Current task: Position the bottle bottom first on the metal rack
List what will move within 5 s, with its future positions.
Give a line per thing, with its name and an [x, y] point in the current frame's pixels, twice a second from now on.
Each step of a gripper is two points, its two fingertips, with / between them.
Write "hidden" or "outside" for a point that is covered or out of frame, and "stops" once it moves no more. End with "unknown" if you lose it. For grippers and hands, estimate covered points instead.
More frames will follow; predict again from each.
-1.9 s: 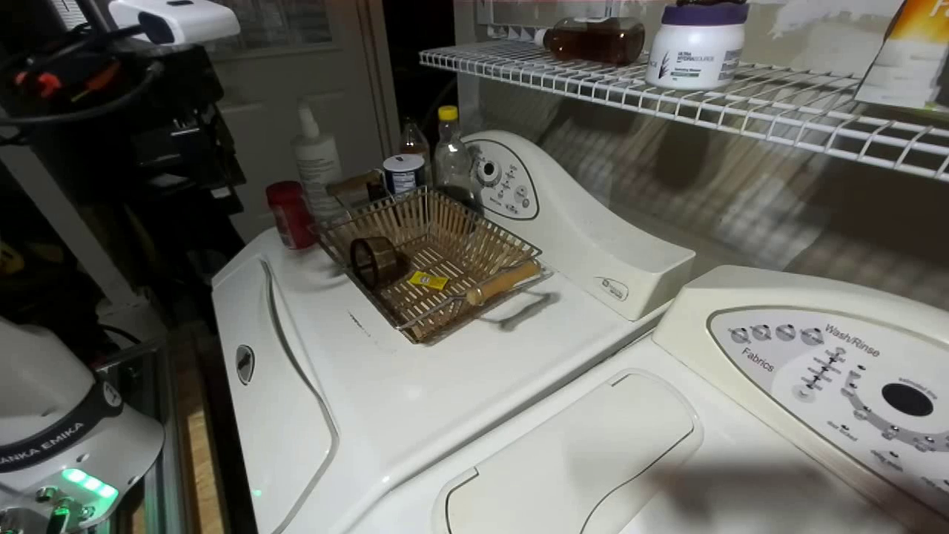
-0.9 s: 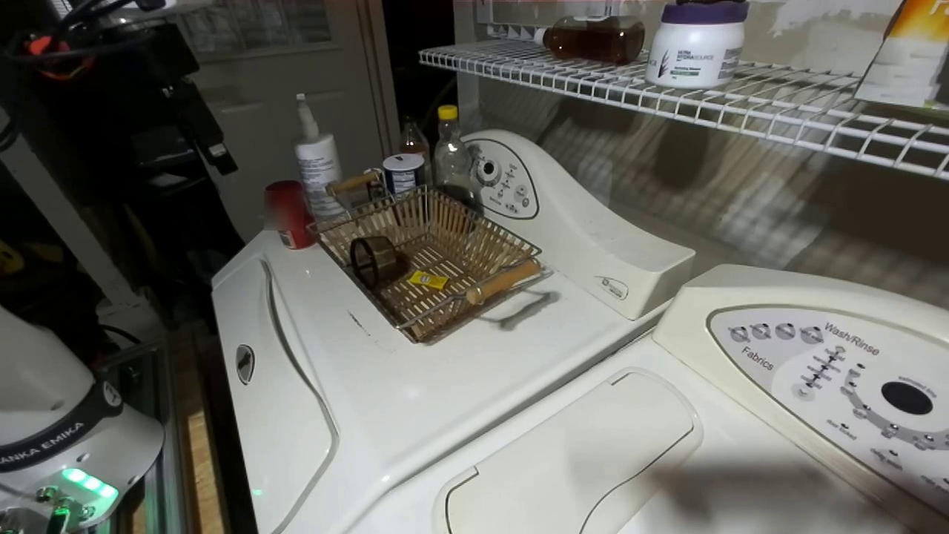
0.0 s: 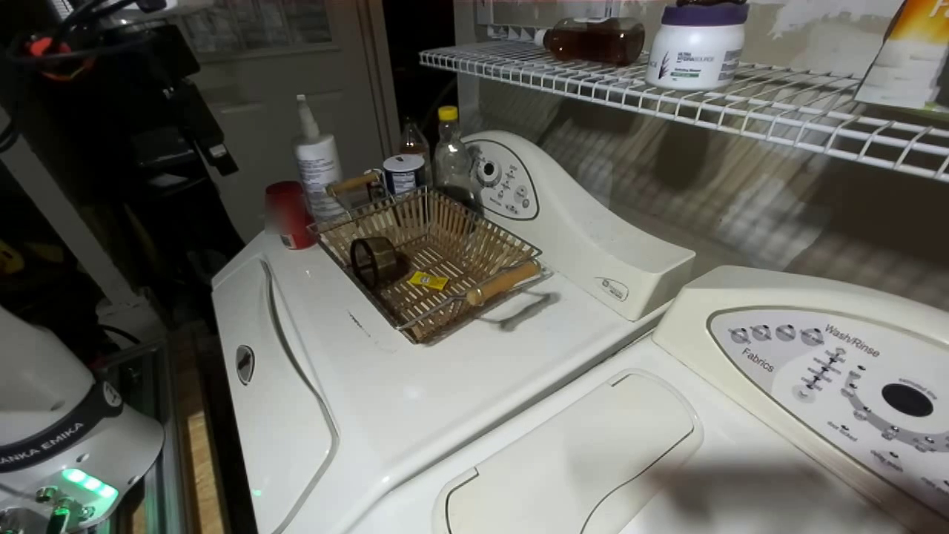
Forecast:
gripper: [231, 172]/[221, 164] [260, 80]/[240, 101] outside/[303, 29] outside/[339, 16] outside/[337, 15] outside outside outside/[445, 8] outside/[468, 13] outside/[475, 18] outside/[480, 23]

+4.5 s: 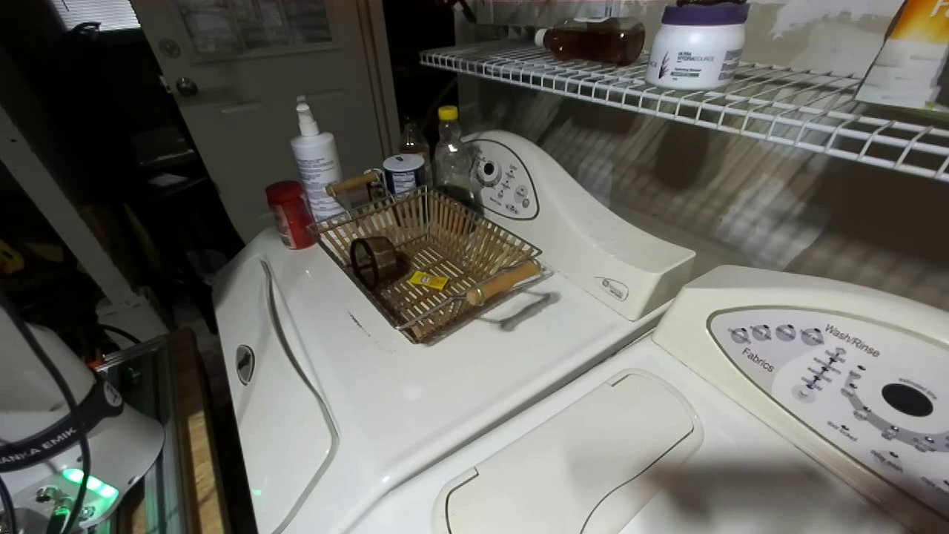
bottle of amber liquid: [593, 40] [593, 40] [593, 40] [593, 40] [593, 40] [593, 40] [593, 40] [595, 39] [601, 34] [606, 24] [608, 19]
gripper: outside/[475, 18] outside/[482, 24] outside/[508, 27] outside/[530, 31] [577, 4]/[542, 42] [583, 12]/[549, 49] [588, 20]/[562, 49] [586, 21]/[569, 38] [596, 11]/[577, 27] outside/[583, 5] outside

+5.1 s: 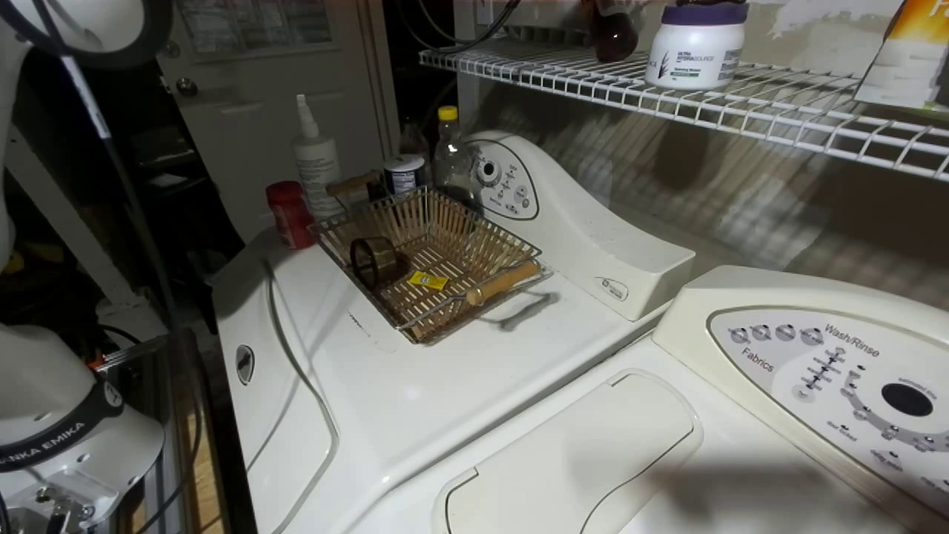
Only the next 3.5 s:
bottle of amber liquid: [608, 18] [593, 16] [578, 14] [566, 12] stops

